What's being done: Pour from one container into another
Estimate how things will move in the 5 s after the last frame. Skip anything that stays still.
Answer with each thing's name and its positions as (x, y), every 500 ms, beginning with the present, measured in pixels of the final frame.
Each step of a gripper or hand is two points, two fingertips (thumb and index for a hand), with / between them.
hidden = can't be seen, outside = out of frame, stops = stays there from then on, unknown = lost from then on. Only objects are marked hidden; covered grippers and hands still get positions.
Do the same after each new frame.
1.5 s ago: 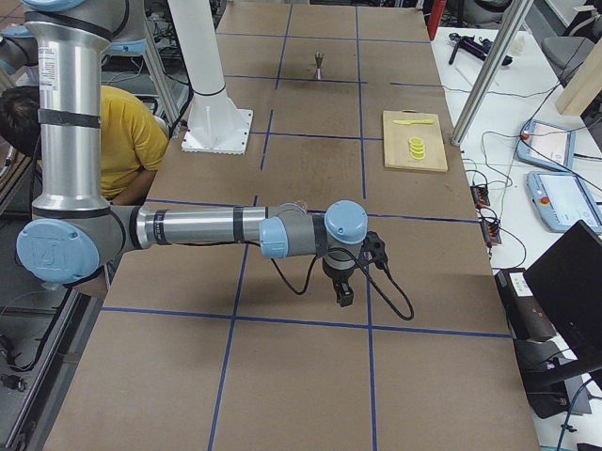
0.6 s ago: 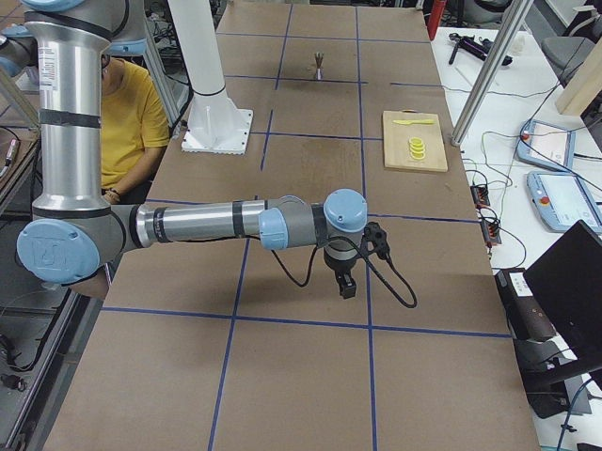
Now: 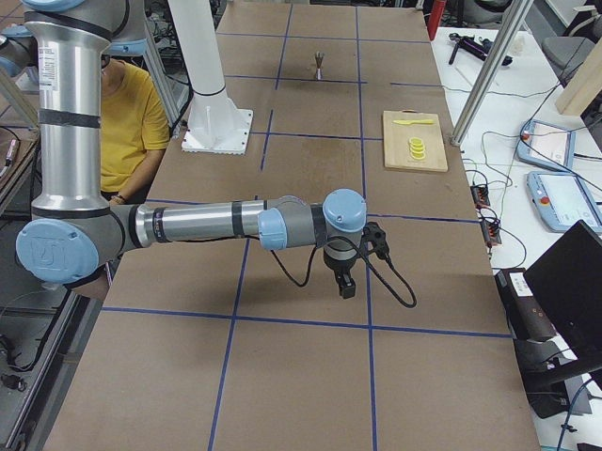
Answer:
robot's left gripper: outside/(338, 1) outside outside/(345, 2) (350, 29)/(345, 37) (336, 30)/(334, 37) (329, 38)/(328, 44) (324, 37)/(324, 45) (321, 45)/(321, 55) (321, 52)/(321, 62) (321, 56)/(321, 67) (321, 59)/(320, 69)
robot's right gripper: (332, 263)/(343, 293) (329, 265)/(339, 295) (322, 269)/(333, 299) (320, 261)/(331, 291) stops

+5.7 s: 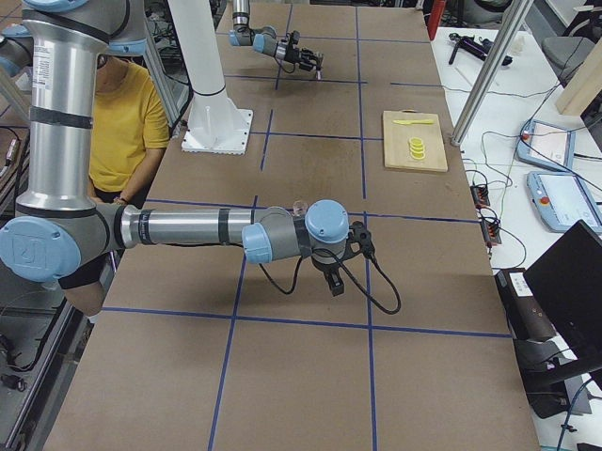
green-handled metal stick: hidden hidden hidden hidden (90, 291) (73, 292) (56, 293) (43, 291) (42, 282) (41, 273) (40, 266)
hand on the right: (110, 211)/(111, 220) (110, 211)/(111, 220) (108, 211)/(108, 219) (106, 210)/(105, 219) (103, 209)/(103, 218) outside outside outside outside outside (93, 194)/(90, 204)
robot's right gripper: (322, 258)/(334, 288) (322, 258)/(334, 288) (322, 258)/(333, 288) (321, 259)/(333, 289) (326, 243)/(338, 271) (332, 202)/(345, 228) (323, 188)/(335, 211) (305, 180)/(314, 201) (297, 182)/(301, 201) (295, 189)/(295, 208) (296, 191)/(294, 209)

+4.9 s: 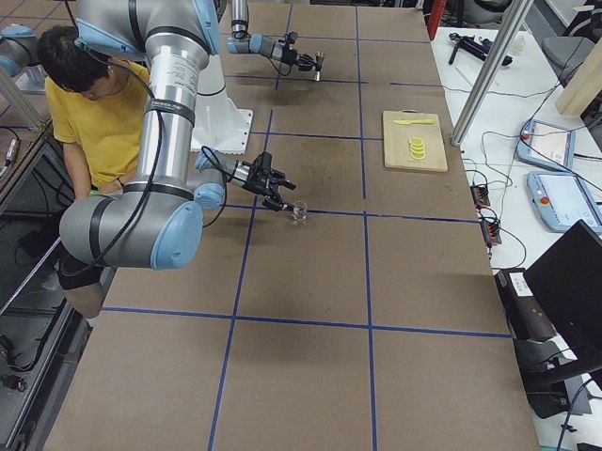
robot's right gripper: (296, 190)/(294, 208) (296, 195)/(294, 213) (296, 198)/(294, 215) (295, 202)/(294, 219) (293, 200)/(292, 217) (292, 198)/(291, 215) (292, 201)/(291, 218) (295, 203)/(294, 219) (298, 205)/(297, 221) stops

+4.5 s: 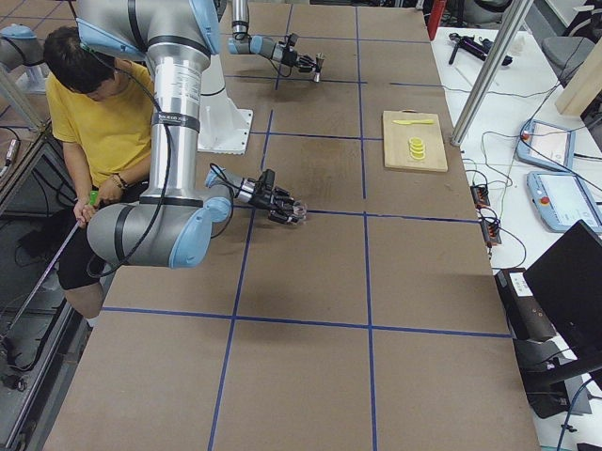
small clear glass cup: (300, 210) (300, 210) (300, 210) (301, 209) (304, 199) (309, 168) (313, 136) (317, 112) (322, 105) (327, 98) (329, 97)
steel jigger: (319, 68) (319, 68) (319, 68) (319, 68) (319, 68) (317, 75) (316, 82) (315, 90) (315, 101) (314, 111) (316, 116)
green-handled metal stick: (50, 264) (50, 264) (50, 264) (50, 264) (51, 264) (54, 260) (56, 256) (65, 252) (86, 245) (108, 238) (116, 235)
hand on the left: (86, 216)/(83, 225) (86, 216)/(83, 225) (86, 216)/(83, 225) (87, 216)/(83, 225) (88, 216)/(84, 225) (91, 215)/(86, 224) (94, 215)/(89, 223) (97, 214)/(91, 222) (99, 213)/(94, 222) stops
hand on the right: (95, 195)/(94, 208) (95, 195)/(94, 208) (96, 195)/(94, 208) (96, 195)/(94, 208) (96, 195)/(95, 208) (101, 195)/(99, 208) (105, 194)/(103, 209) (109, 192)/(107, 209) (110, 188)/(111, 205) (111, 183)/(115, 202) (114, 185)/(119, 203)
robot's left gripper: (320, 73)/(319, 75) (320, 73)/(319, 75) (320, 73)/(319, 75) (320, 73)/(319, 75) (320, 72)/(319, 74) (320, 73)/(319, 76) (319, 84)/(318, 86) (316, 96)/(315, 99) (314, 110)/(312, 113) (316, 120)/(314, 122) (319, 124)/(317, 126)
robot's right gripper: (300, 207)/(298, 221) (301, 207)/(300, 220) (303, 207)/(301, 220) (304, 211)/(303, 222) (308, 202)/(308, 210) (315, 170)/(316, 179) (318, 133)/(320, 140) (318, 110)/(321, 117) (324, 103)/(328, 108) (329, 102)/(333, 107) (330, 100)/(334, 104)

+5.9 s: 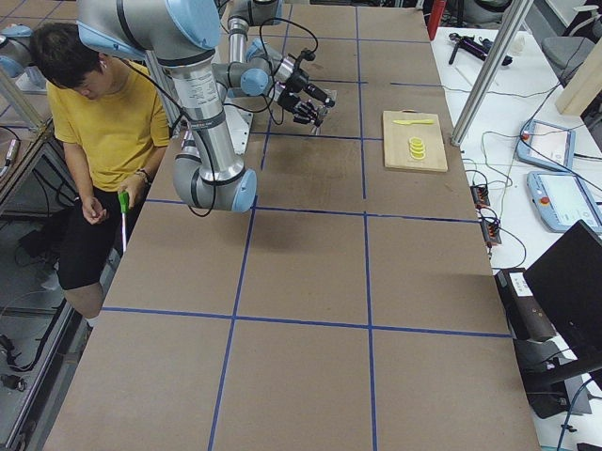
green-handled metal stick: (124, 230) (125, 235) (127, 240) (124, 247) (119, 254) (118, 255) (116, 256) stops
hand on the right: (120, 190)/(126, 208) (122, 198)/(128, 215) (123, 206)/(129, 223) stops

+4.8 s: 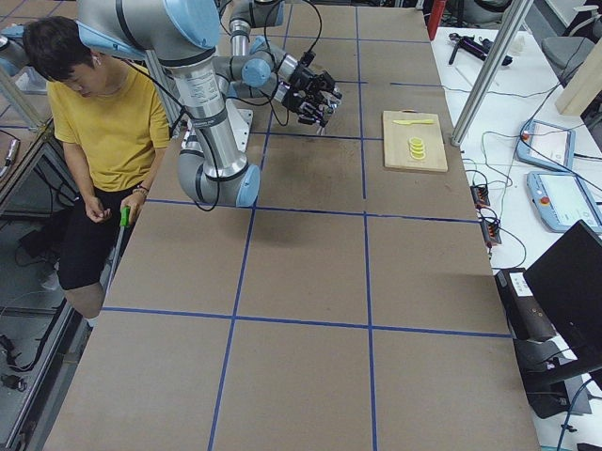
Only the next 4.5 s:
small clear glass cup: (336, 95) (336, 93) (336, 92) (333, 103) (329, 117) (327, 126) (325, 135) (324, 144) stops
steel jigger: (325, 119) (325, 118) (325, 116) (326, 100) (327, 81) (326, 72) (325, 63) (325, 55) stops
green-handled metal stick: (115, 257) (112, 262) (110, 267) (112, 266) (114, 264) (108, 271) (101, 278) (95, 285) stops
hand on the right: (122, 206)/(127, 223) (121, 207)/(125, 224) (120, 207)/(124, 226) (121, 208)/(125, 227) (122, 209)/(126, 228) (116, 212)/(120, 230) (110, 216)/(115, 232) (103, 219)/(110, 234) stops
robot's left gripper: (326, 127)/(325, 129) (327, 126)/(325, 129) (328, 124)/(326, 127) (329, 106)/(327, 108) (329, 85)/(327, 87) (329, 60)/(328, 62) (328, 57)/(328, 59) (326, 60)/(325, 62) stops
robot's right gripper: (334, 107)/(341, 99) (335, 105)/(342, 97) (336, 103)/(341, 99) (335, 102)/(338, 106) (330, 125)/(332, 131) (326, 145)/(328, 153) stops

